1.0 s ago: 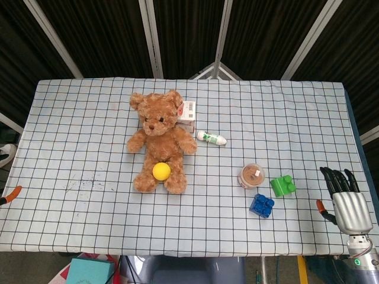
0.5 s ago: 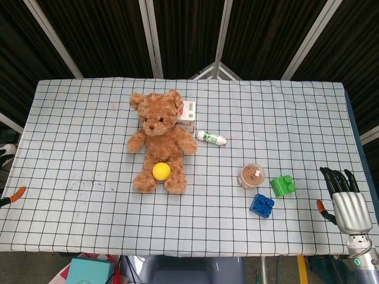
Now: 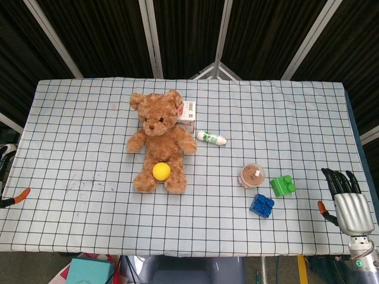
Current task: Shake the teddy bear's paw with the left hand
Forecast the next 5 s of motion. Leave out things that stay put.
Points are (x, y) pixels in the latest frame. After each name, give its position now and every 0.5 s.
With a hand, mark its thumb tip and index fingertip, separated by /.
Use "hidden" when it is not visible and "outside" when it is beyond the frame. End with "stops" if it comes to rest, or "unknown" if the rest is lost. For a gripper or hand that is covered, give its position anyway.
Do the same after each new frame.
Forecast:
left robot hand: (30, 189)/(16, 151) (63, 181)/(59, 142) (109, 164)/(104, 128) (131, 160)/(127, 130) (136, 154)/(132, 130) (136, 151)/(133, 133) (139, 150)/(134, 134) (133, 148)/(129, 136) (138, 146)/(133, 133) stops

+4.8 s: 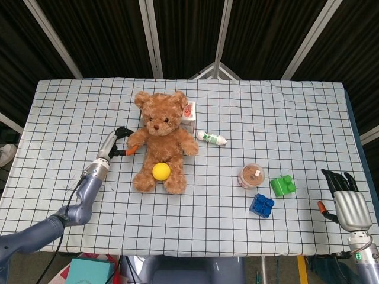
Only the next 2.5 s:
left robot hand: (137, 146)/(133, 133) (142, 148)/(137, 135) (143, 149)/(139, 136) (145, 154)/(136, 128) (119, 165)/(111, 132) (77, 177)/(70, 146)

